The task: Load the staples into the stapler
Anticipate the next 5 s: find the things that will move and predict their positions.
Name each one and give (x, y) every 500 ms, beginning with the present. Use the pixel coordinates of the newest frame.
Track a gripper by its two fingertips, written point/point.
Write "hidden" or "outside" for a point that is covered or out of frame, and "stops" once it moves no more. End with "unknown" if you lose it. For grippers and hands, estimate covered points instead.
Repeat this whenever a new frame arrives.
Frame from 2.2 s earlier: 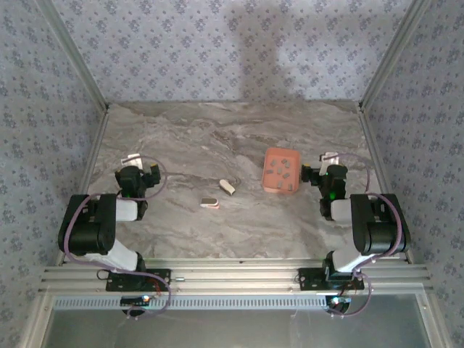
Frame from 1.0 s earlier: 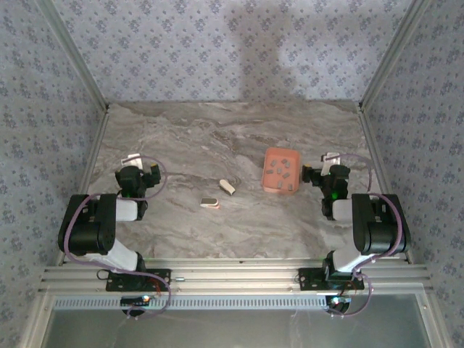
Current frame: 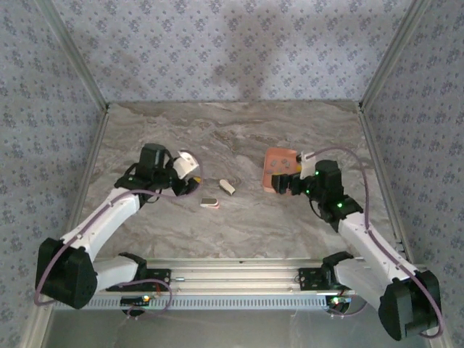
beige stapler: (227, 187) (227, 187) (227, 187) (227, 187) (227, 187) (227, 188) (228, 188) (235, 187) (239, 182) (240, 187) (239, 190)
robot's left gripper: (192, 168)/(201, 180) (218, 181)/(219, 196) (198, 175)/(203, 188) (180, 178)/(188, 190) (177, 177)/(185, 188) (177, 179)/(183, 189) (175, 180)/(184, 191) (187, 183)/(195, 196) (204, 186)/(209, 201) (214, 188)/(218, 203) (225, 190)/(227, 202)
robot's right gripper: (274, 174)/(296, 169) (265, 183)/(286, 175) (236, 187)/(256, 173) (216, 182)/(231, 173) (217, 186)/(228, 180) (220, 186)/(226, 183) (222, 184)/(226, 182) (231, 181)/(233, 179) (239, 180)/(240, 178) (239, 186)/(239, 183) (238, 191)/(238, 188)

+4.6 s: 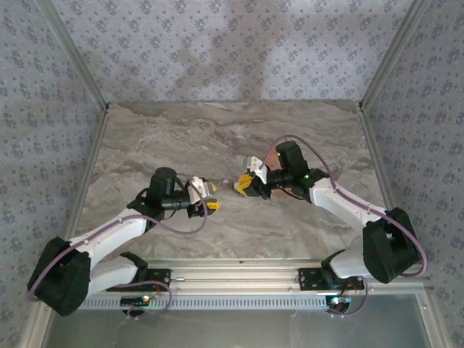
beige stapler: (240, 188) (239, 190) (239, 193) (254, 204) (267, 210) (271, 212) (271, 212) (271, 212) hidden (265, 204) (255, 197)
robot's left gripper: (216, 190)/(220, 204) (227, 187)/(229, 199) (229, 188)/(231, 196) (229, 190)/(231, 196) (226, 189)/(229, 198) (220, 184)/(225, 194) (214, 191)/(220, 201) (213, 190)/(219, 200) (211, 191)/(218, 201) (209, 188)/(217, 197) (208, 186)/(219, 191)
robot's right gripper: (239, 187)/(239, 184) (237, 193)/(237, 190) (237, 193)/(237, 190) (237, 193)/(237, 193) (241, 193)/(242, 187) (259, 206)/(270, 200) (264, 215)/(282, 209) (263, 217)/(280, 212) (268, 220)/(278, 217) (266, 215)/(273, 212) (254, 204)/(259, 199)

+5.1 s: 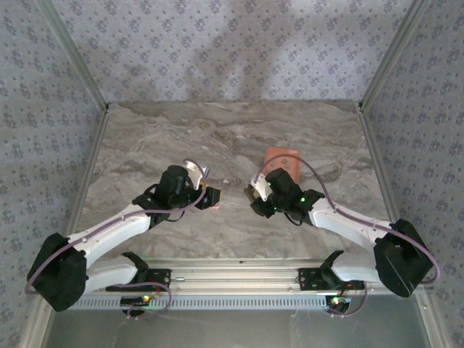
beige stapler: (252, 194) (241, 197) (238, 199) (238, 199) (237, 197) (230, 193) (230, 200) (233, 200) (234, 202) (236, 200) (238, 194)
robot's left gripper: (209, 187)/(220, 192) (217, 188)/(228, 191) (228, 193)/(237, 195) (234, 196)/(240, 198) (235, 196)/(238, 197) (227, 192)/(230, 197) (226, 200)/(227, 206) (229, 199)/(230, 206) (230, 202)/(231, 209) (232, 202)/(232, 208) (223, 183)/(231, 197)
robot's right gripper: (253, 204)/(258, 199) (245, 203)/(247, 197) (241, 205)/(243, 199) (241, 204)/(242, 198) (241, 204)/(244, 192) (250, 203)/(255, 188) (252, 211)/(255, 196) (245, 211)/(247, 196) (239, 209)/(239, 196) (238, 208)/(238, 202) (241, 197)/(241, 195)

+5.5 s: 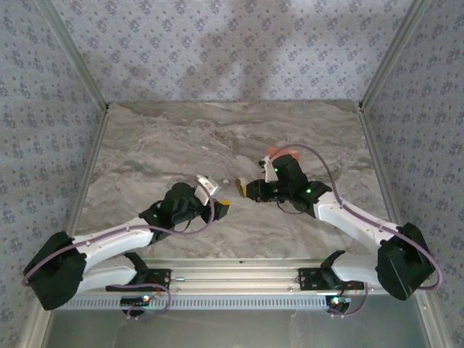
beige stapler: (240, 188) (237, 187) (235, 187) (232, 186) (232, 188) (231, 190) (231, 191) (231, 191) (234, 185) (237, 179) (238, 181)
robot's left gripper: (219, 192)/(230, 202) (226, 194)/(236, 204) (232, 191)/(242, 200) (211, 181)/(222, 189) (205, 179)/(216, 190) (223, 182)/(231, 198) (230, 185)/(234, 195) (231, 187)/(233, 193) (231, 183)/(234, 187) (233, 182)/(237, 184) (236, 182)/(239, 183)
robot's right gripper: (245, 191)/(247, 191) (244, 193)/(246, 193) (240, 193)/(242, 193) (239, 192)/(241, 192) (242, 198)/(244, 198) (240, 199)/(242, 199) (239, 200)/(241, 201) (239, 200)/(241, 201) (240, 185)/(251, 186) (245, 178)/(258, 180) (239, 173)/(249, 175)

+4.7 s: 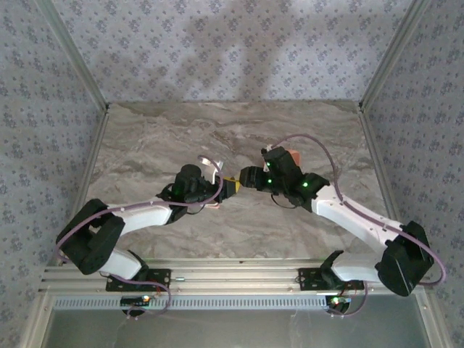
beige stapler: (236, 179) (238, 182) (240, 185) (242, 187) (244, 188) (249, 188) stops
robot's left gripper: (235, 182)/(239, 184) (235, 181)/(239, 183) (216, 178)/(227, 181) (186, 191)/(199, 191) (183, 193)/(197, 192) (183, 194)/(197, 193) (183, 193)/(197, 194) (183, 182)/(199, 189) (198, 188)/(207, 204) (208, 201)/(209, 217) (214, 195)/(214, 208)
robot's right gripper: (242, 176)/(256, 179) (239, 171)/(244, 172) (243, 170)/(248, 171) (241, 178)/(246, 178) (243, 178)/(248, 178) (247, 177)/(252, 178) (243, 177)/(256, 178) (243, 161)/(260, 162) (257, 173)/(274, 172) (260, 175)/(276, 174) (261, 177)/(277, 175)

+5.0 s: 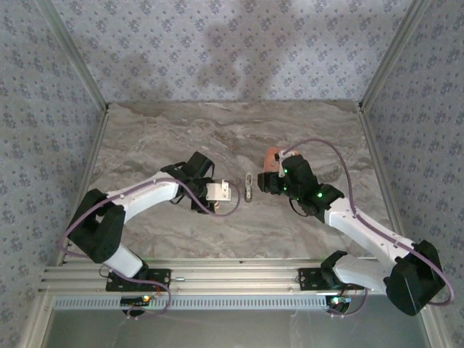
pink and grey stapler: (210, 203) (210, 203) (211, 201) (213, 199) (217, 197) (222, 194) (223, 194) (224, 193) (225, 186) (228, 180) (231, 176)
robot's left gripper: (214, 195)/(214, 209) (218, 197)/(216, 208) (216, 201)/(215, 207) (216, 196)/(215, 201) (218, 194)/(219, 198) (221, 189)/(223, 194) (223, 191)/(224, 196) (224, 191)/(225, 195) (226, 187)/(228, 191) (227, 171)/(230, 176) (230, 168)/(233, 173)
robot's right gripper: (261, 177)/(277, 175) (263, 178)/(279, 176) (265, 179)/(281, 177) (266, 180)/(281, 179) (264, 176)/(277, 177) (247, 182)/(257, 182) (231, 189)/(240, 190) (230, 192)/(239, 193) (239, 194)/(248, 196) (251, 172)/(258, 177) (252, 165)/(258, 170)

